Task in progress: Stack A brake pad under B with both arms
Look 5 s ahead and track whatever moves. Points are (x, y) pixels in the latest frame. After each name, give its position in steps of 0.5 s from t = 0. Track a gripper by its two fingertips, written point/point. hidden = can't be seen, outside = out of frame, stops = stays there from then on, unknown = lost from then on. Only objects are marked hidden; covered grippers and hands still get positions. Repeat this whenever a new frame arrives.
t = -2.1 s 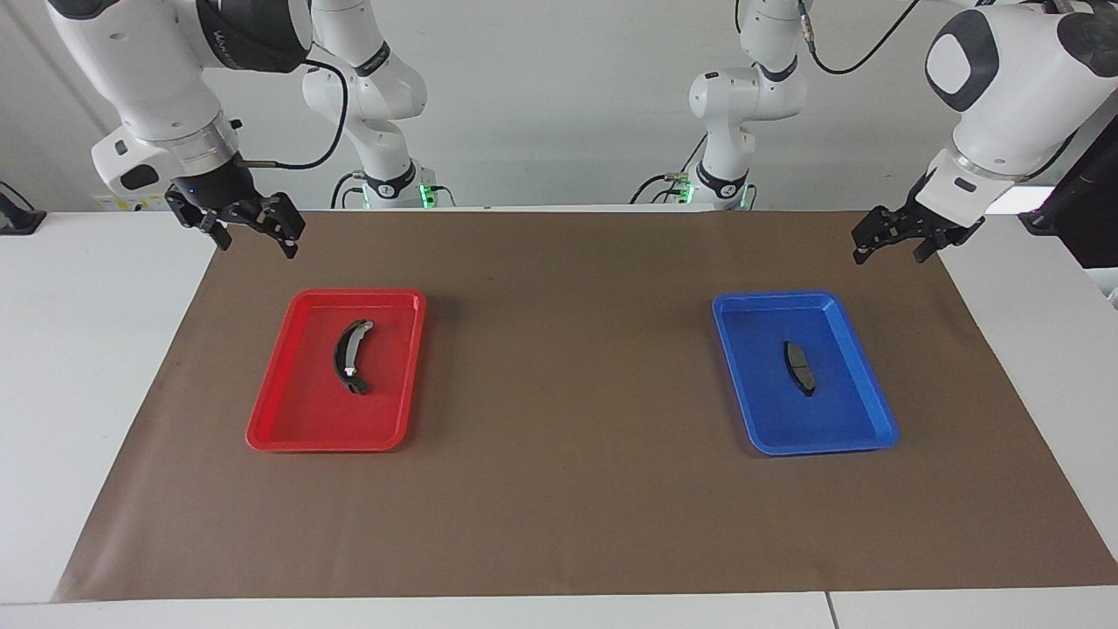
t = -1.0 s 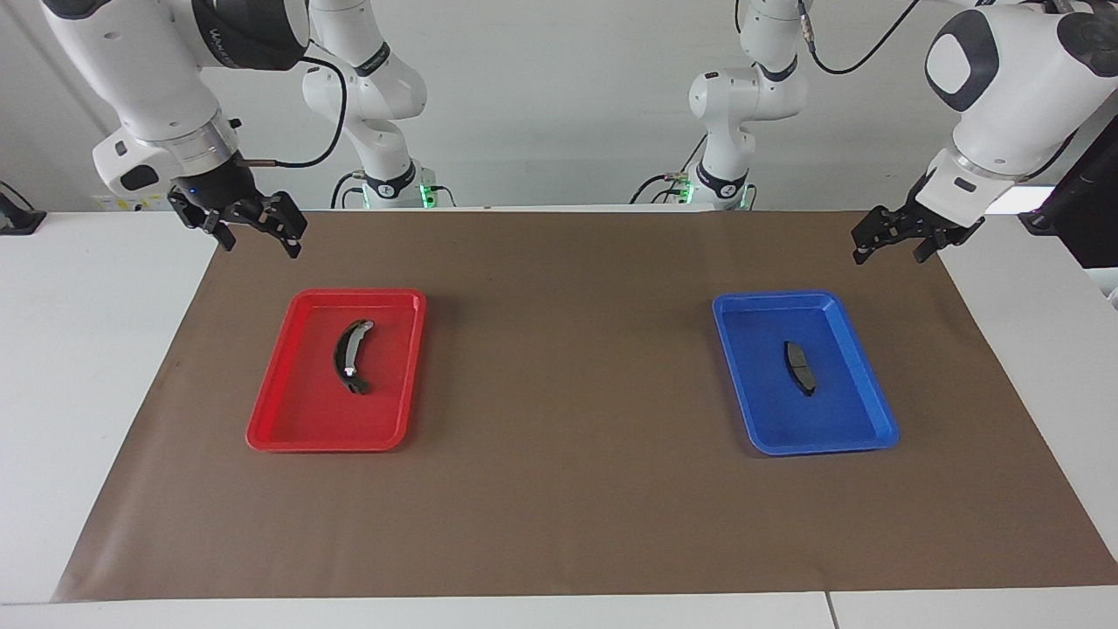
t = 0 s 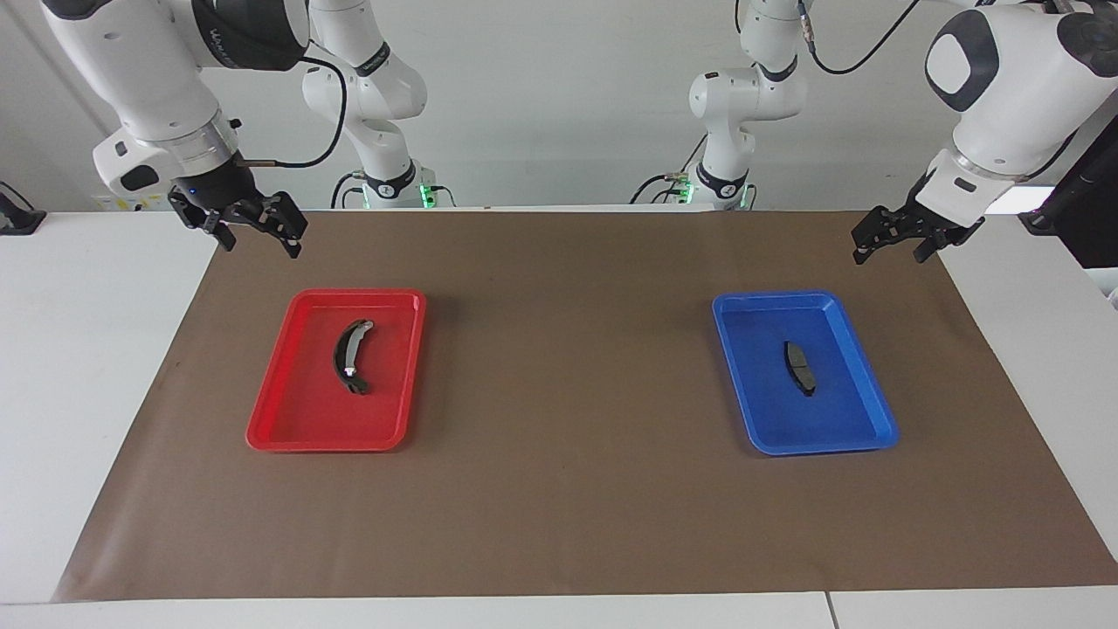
small dark brake pad: (798, 367) (798, 367) (798, 367) (798, 367) (798, 367) (798, 367) (798, 367) (798, 367) (798, 364) (751, 366) (653, 375)
robot's left gripper: (863, 259)/(920, 256) (863, 259)/(920, 256) (863, 259)/(920, 256) (862, 258)/(919, 255) (855, 277)/(912, 275) (850, 323)/(901, 319) (799, 368)/(844, 364) (781, 375)/(822, 370) (786, 358)/(805, 356) (753, 365)/(773, 364) (622, 368)/(642, 367)
robot's right gripper: (232, 246)/(293, 253) (232, 246)/(293, 253) (232, 246)/(293, 253) (232, 246)/(292, 253) (231, 245)/(292, 253) (232, 246)/(293, 253) (232, 245)/(292, 252) (232, 245)/(292, 252) (229, 245)/(289, 253) (231, 247)/(290, 255) (268, 306)/(323, 309)

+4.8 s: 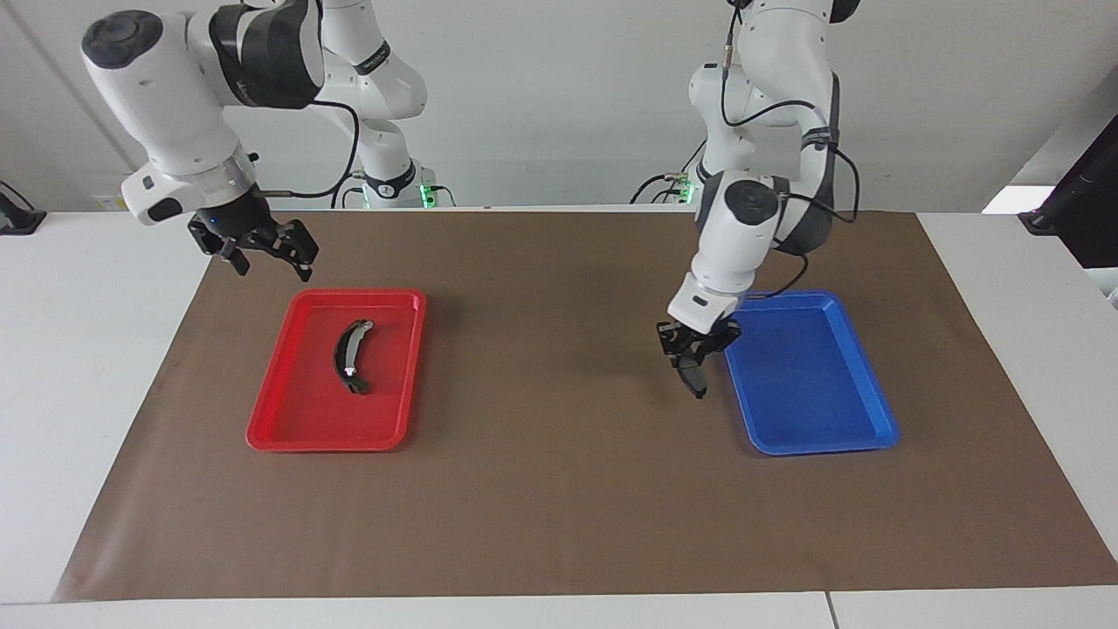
small dark brake pad: (688, 370) (599, 381) stops
curved brake shoe: (351, 356) (351, 356) (351, 356) (351, 356) (355, 355) (407, 363) (483, 376) (546, 379) (577, 379) (594, 384) (597, 385)
robot's left gripper: (671, 364)/(691, 363) (587, 375)/(606, 375) (600, 374)/(645, 372) (752, 319)/(804, 316) (847, 258)/(903, 258) (860, 249)/(916, 249) stops
robot's right gripper: (249, 275)/(307, 281) (297, 342)/(349, 340) (316, 355)/(363, 350) (329, 360)/(368, 356) (338, 362)/(359, 359) (370, 367)/(394, 363) (472, 387)/(495, 382) (531, 383)/(554, 380) (566, 386)/(588, 383) (573, 392)/(595, 389) (577, 393)/(599, 389)

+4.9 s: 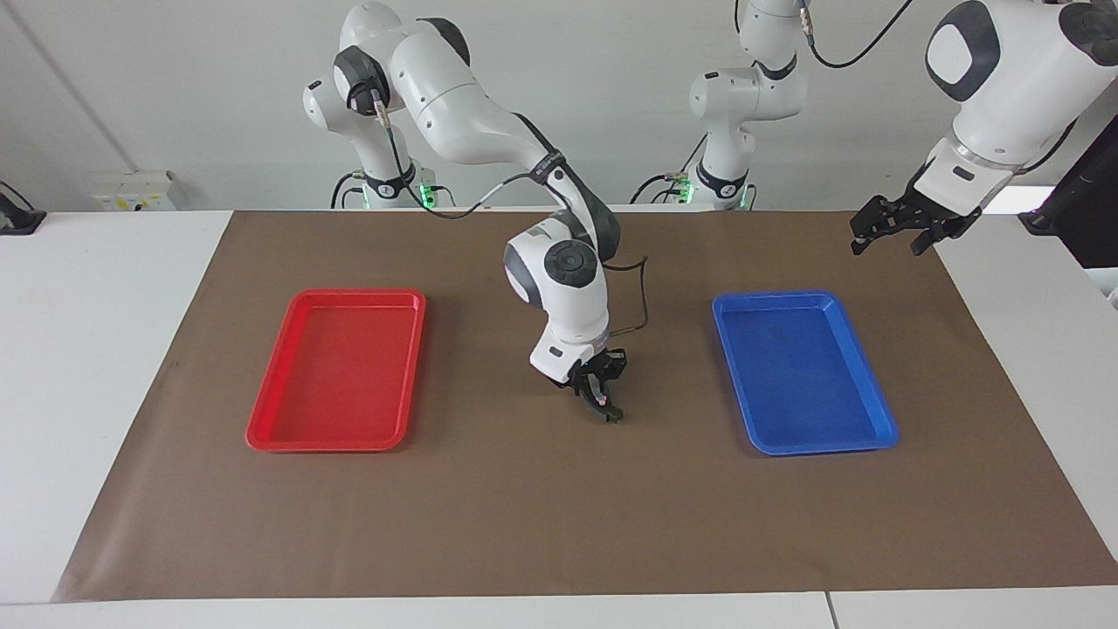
robot's right gripper: (577, 392)/(598, 389) (574, 397)/(613, 390) (557, 392)/(606, 385) (421, 390)/(477, 394) (293, 336)/(350, 345) (241, 248)/(299, 257) (236, 239)/(297, 247) (235, 238)/(296, 246) (233, 237)/(293, 246) (232, 234)/(294, 242) (247, 229)/(307, 237)

